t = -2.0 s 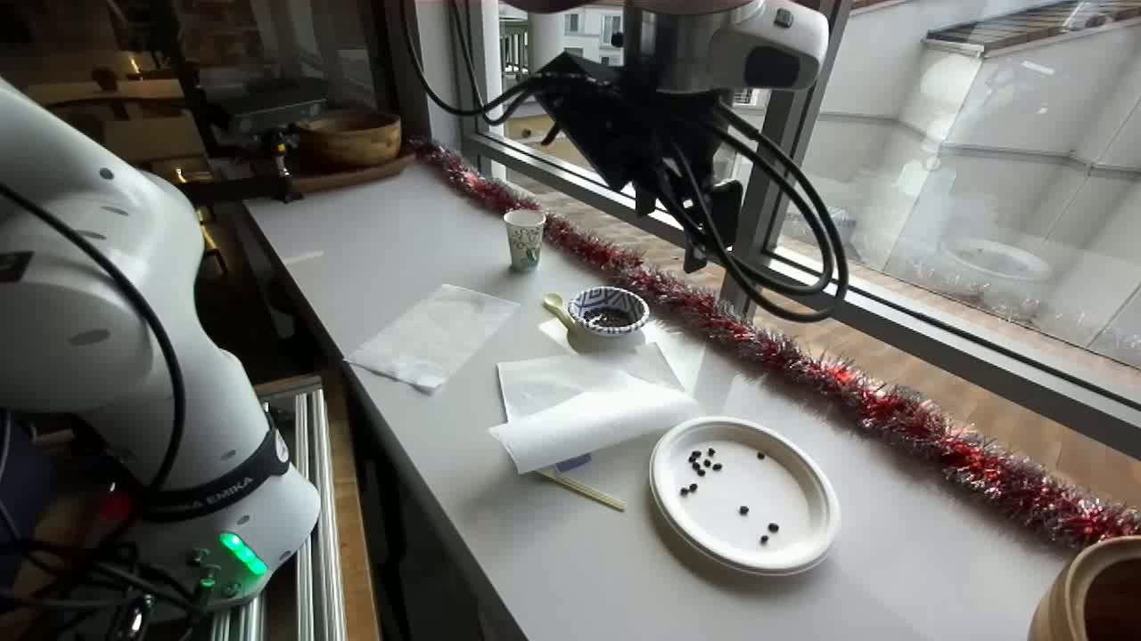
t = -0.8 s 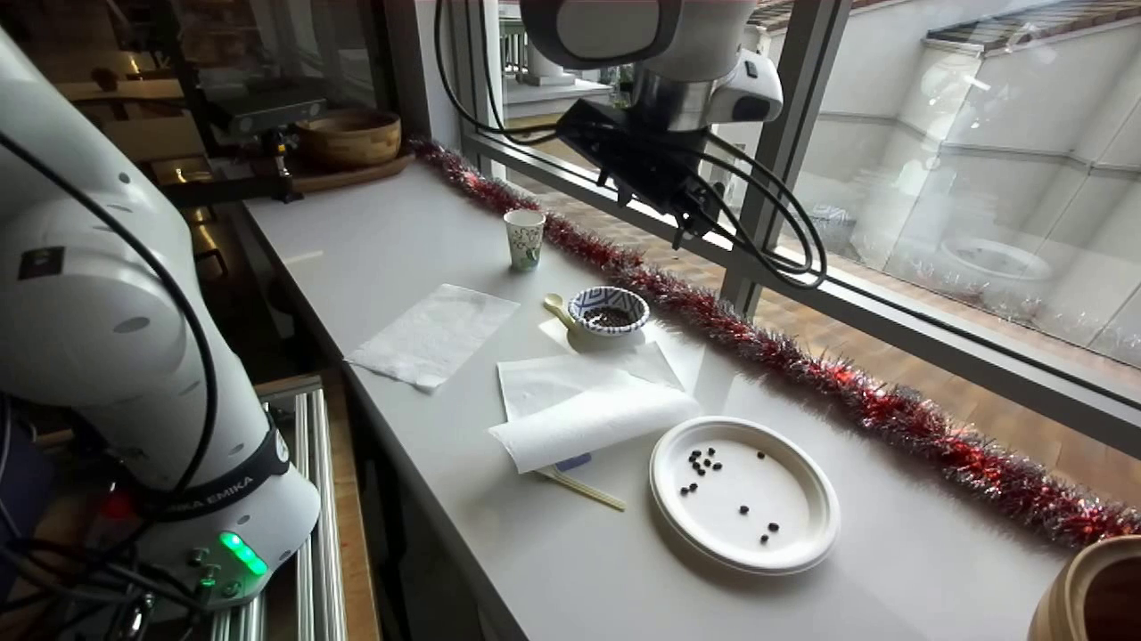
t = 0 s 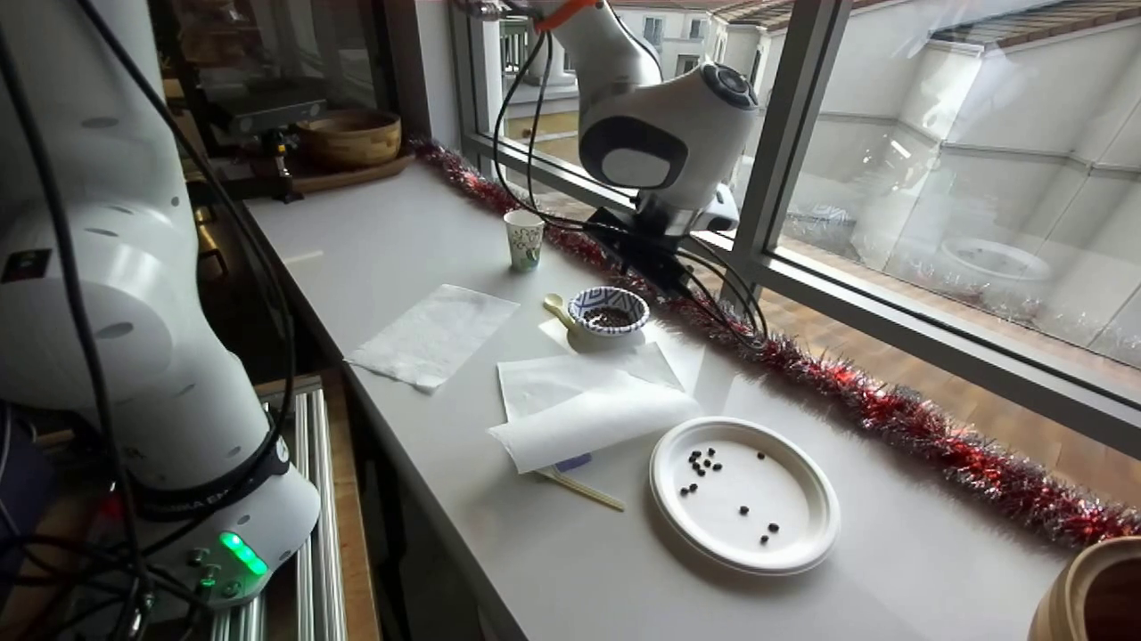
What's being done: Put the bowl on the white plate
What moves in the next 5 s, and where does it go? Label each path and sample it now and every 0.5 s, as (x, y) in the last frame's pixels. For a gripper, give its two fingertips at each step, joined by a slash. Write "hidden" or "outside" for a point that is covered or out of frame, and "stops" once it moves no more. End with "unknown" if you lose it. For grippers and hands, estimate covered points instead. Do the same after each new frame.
blue and white patterned bowl: (608, 315) (608, 315) (608, 315) (608, 315) (600, 312) (598, 312) (603, 305) (609, 296) (616, 288) hidden hidden
gripper: (652, 305)/(610, 272) (651, 332)/(613, 301) (651, 338)/(615, 307) (645, 332)/(623, 312) (633, 326)/(628, 322) (631, 329)/(617, 316) (623, 326)/(619, 322) (622, 326)/(620, 324) (645, 313)/(644, 311) (661, 324)/(659, 322) (665, 406)/(665, 403)

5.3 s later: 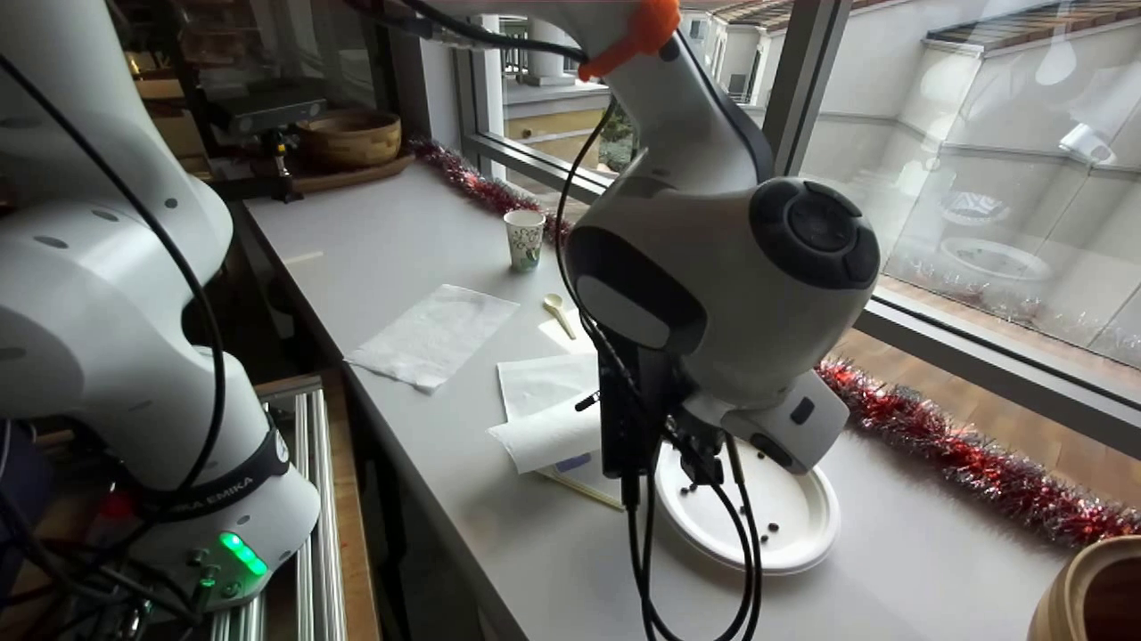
blue and white patterned bowl: hidden hidden (706, 456) (717, 475) (727, 492) (727, 482) (728, 475) (731, 489) (735, 497) stops
gripper: (681, 452)/(681, 449) (690, 461)/(689, 457) (721, 500)/(721, 497) (753, 529)/(753, 526) (762, 535)/(762, 531) (757, 519)/(757, 515) (752, 510)/(752, 506) (752, 522)/(752, 519) (754, 552)/(754, 548) (756, 552)/(756, 548) (765, 537)/(765, 533)

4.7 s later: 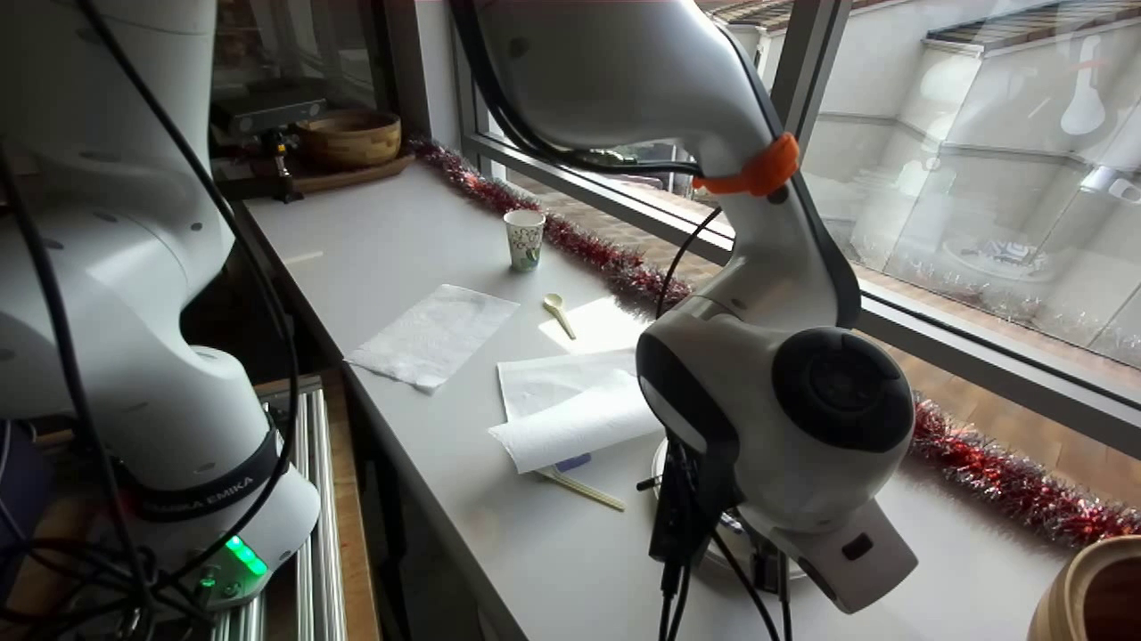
blue and white patterned bowl: (742, 504) (743, 496) (743, 488) (747, 498) (751, 509) (753, 518) (755, 526) hidden hidden hidden hidden
white paper plate: (747, 504) (747, 502) (747, 500) (749, 507) (751, 514) (752, 522) (751, 531) (751, 542) stops
gripper: (759, 548)/(759, 544) (771, 526)/(771, 522) (768, 507)/(767, 503) (758, 511)/(757, 508) (760, 518)/(760, 514) (760, 535)/(760, 532) (758, 550)/(758, 546) (755, 570)/(755, 566) (753, 593)/(753, 588) stops

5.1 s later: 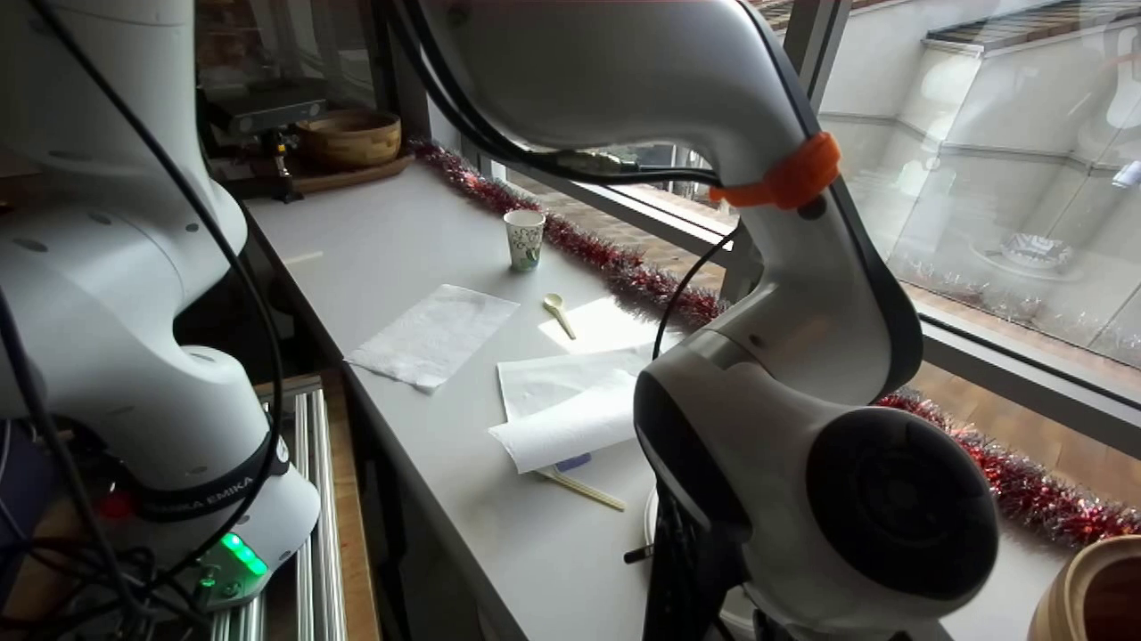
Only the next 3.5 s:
gripper: (759, 595)/(759, 590) (754, 586)/(754, 581) (752, 587)/(752, 583) (756, 593)/(756, 584) (761, 620)/(758, 559) outside/(747, 543) (832, 425)/(748, 366) (757, 265)/(704, 231)

